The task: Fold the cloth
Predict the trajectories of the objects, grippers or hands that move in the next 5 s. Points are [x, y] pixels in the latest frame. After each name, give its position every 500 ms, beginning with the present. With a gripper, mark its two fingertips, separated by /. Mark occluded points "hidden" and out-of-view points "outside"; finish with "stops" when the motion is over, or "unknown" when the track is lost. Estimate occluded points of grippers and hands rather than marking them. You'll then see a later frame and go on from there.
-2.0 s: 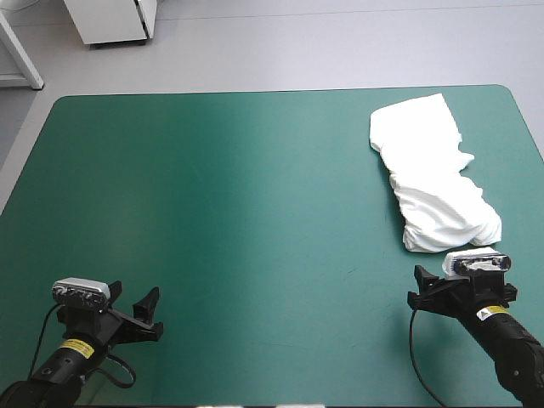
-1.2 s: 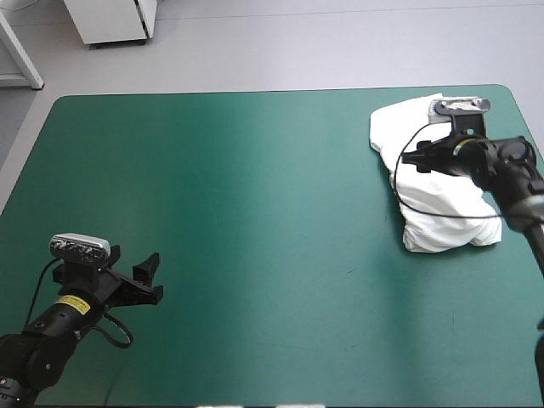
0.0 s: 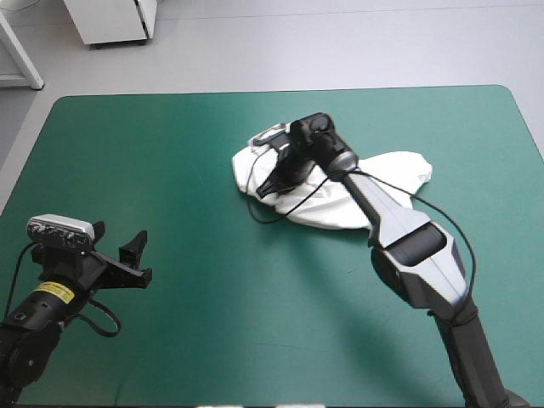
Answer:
white T-shirt: [327, 182] [282, 214] [245, 241] [245, 241] [245, 241] [245, 241] [245, 241] [246, 241] [262, 207] [262, 126] [259, 183]
left gripper: [100, 223]/[144, 231] [87, 226]/[133, 234] [78, 231]/[124, 237] [93, 241]/[128, 244] [109, 249]/[139, 252] [114, 256]/[145, 250] [131, 248]/[150, 243] [140, 245]/[150, 242] [131, 184]/[137, 185] [30, 94]/[35, 96] [11, 102]/[18, 103]
right gripper: [277, 192]/[283, 190] [234, 224]/[252, 211] [215, 240]/[244, 220] [306, 195]/[341, 181] [353, 231]/[382, 217] [343, 212]/[372, 200] [337, 195]/[356, 188] [329, 194]/[339, 191] [338, 145]/[343, 144] [405, 51]/[413, 51] [419, 55]/[427, 55]

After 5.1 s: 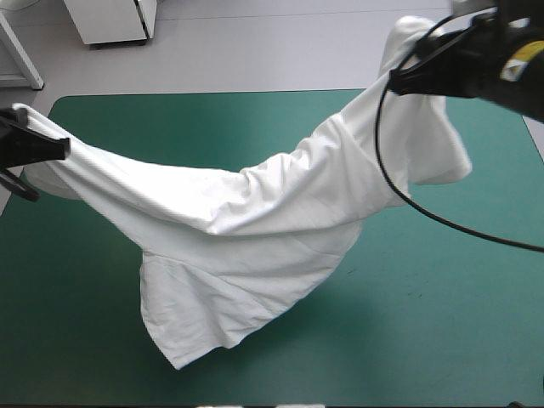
white T-shirt: [259, 208] [247, 219] [245, 221] [245, 221] [245, 221] [245, 221] [246, 218] [247, 216] [252, 200] [263, 159] [273, 168]
left gripper: [14, 110]/[22, 112] [118, 160]/[125, 161] [121, 165]/[146, 165] [119, 201]/[157, 201] [139, 289]/[177, 292] [150, 315]/[180, 315] [180, 309]/[187, 308] [184, 297]/[190, 296] [168, 253]/[174, 254] outside outside
right gripper: [416, 64]/[424, 63] [337, 120]/[343, 119] [354, 135]/[376, 131] [378, 143]/[411, 137] [385, 153]/[416, 148] [376, 160]/[406, 156] [358, 175]/[381, 171] [343, 174]/[354, 175] [352, 136]/[358, 136] outside outside

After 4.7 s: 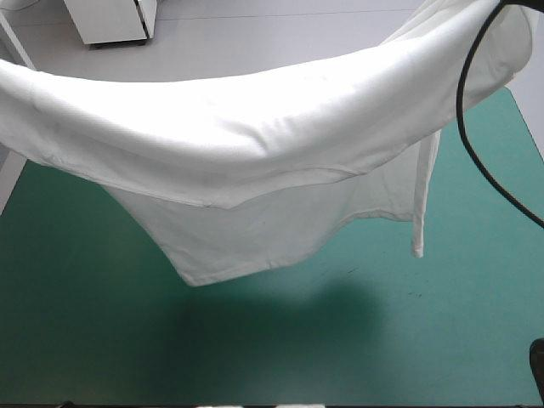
white T-shirt: [268, 140] [277, 191] [280, 209] [280, 207] [280, 207] [280, 207] [280, 207] [282, 206] [284, 205] [283, 204] [284, 170]
left gripper: outside [146, 104]/[153, 106] [160, 122]/[177, 120] [148, 129]/[180, 127] [145, 190]/[186, 191] [169, 275]/[212, 277] [193, 319]/[230, 319] [212, 320]/[230, 320] [222, 312]/[228, 313] [212, 307]/[218, 308] [156, 187]/[163, 188]
right gripper: outside [379, 73]/[386, 73] [357, 93]/[374, 93] [360, 103]/[389, 99] [391, 135]/[424, 130] [413, 170]/[446, 165] [416, 181]/[449, 177] [418, 196]/[451, 193] [417, 210]/[443, 208] [410, 218]/[419, 216] [423, 147]/[430, 147]

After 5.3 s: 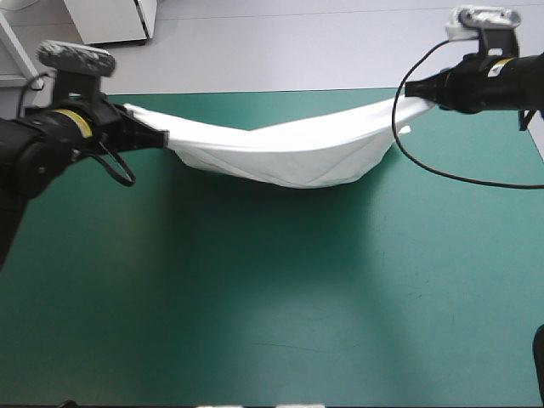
white T-shirt: [285, 147] [246, 124] [286, 132] [283, 101] [261, 45] [278, 90] [293, 135] [287, 181] [289, 219] [294, 233] [294, 237]
left gripper: [121, 109]/[128, 110] [13, 14]/[20, 16] outside [122, 4]/[129, 6] outside outside [158, 153]/[164, 152] [149, 247]/[155, 247] [147, 322]/[154, 322] [146, 339]/[163, 340] [141, 294]/[177, 298]
right gripper: [432, 100]/[439, 101] outside outside outside outside outside [380, 118]/[386, 119] [410, 239]/[417, 238] [432, 331]/[439, 330] [431, 347]/[450, 347] [416, 327]/[462, 329]

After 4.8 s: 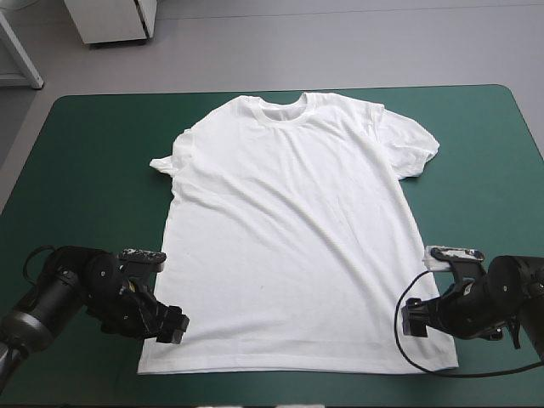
white T-shirt: [294, 237] [294, 237] [294, 237] [294, 237] [294, 236] [292, 215] [284, 141] [281, 107] [284, 56] [281, 121] [277, 142]
left gripper: [136, 335]/[176, 339] [151, 211]/[180, 212] [164, 204]/[182, 205] [176, 201]/[185, 201] [179, 198]/[185, 198] [168, 167]/[174, 167] [134, 74]/[140, 75] [130, 22]/[137, 23] [134, 5]/[141, 6] [164, 86]/[170, 87] [170, 143]/[176, 143]
right gripper: [415, 334]/[462, 337] [419, 312]/[464, 313] [404, 257]/[443, 258] [388, 202]/[421, 202] [388, 190]/[406, 193] [399, 152]/[406, 152] [426, 71]/[432, 71] [417, 23]/[424, 23] outside [384, 88]/[390, 88] [375, 161]/[381, 160]

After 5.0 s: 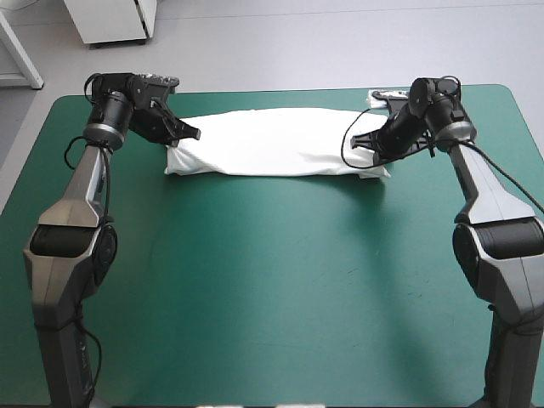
white T-shirt: [277, 143] [276, 187] [279, 221] stops
left gripper: [170, 145]/[176, 145] [142, 235]/[148, 234] [143, 286]/[150, 286] [129, 236]/[161, 242] [133, 215]/[160, 216] [135, 211]/[160, 207] [144, 205]/[153, 204] [143, 192]/[149, 191] [163, 180]/[169, 178] [218, 208]/[228, 208] [212, 201]/[241, 207]
right gripper: [375, 164]/[381, 163] [396, 231]/[402, 229] [390, 284]/[416, 281] [396, 217]/[429, 210] [406, 210]/[440, 206] [409, 209]/[442, 206] [408, 209]/[441, 207] [407, 209]/[440, 207] [406, 207]/[439, 204] [408, 202]/[441, 199] [414, 201]/[445, 198]

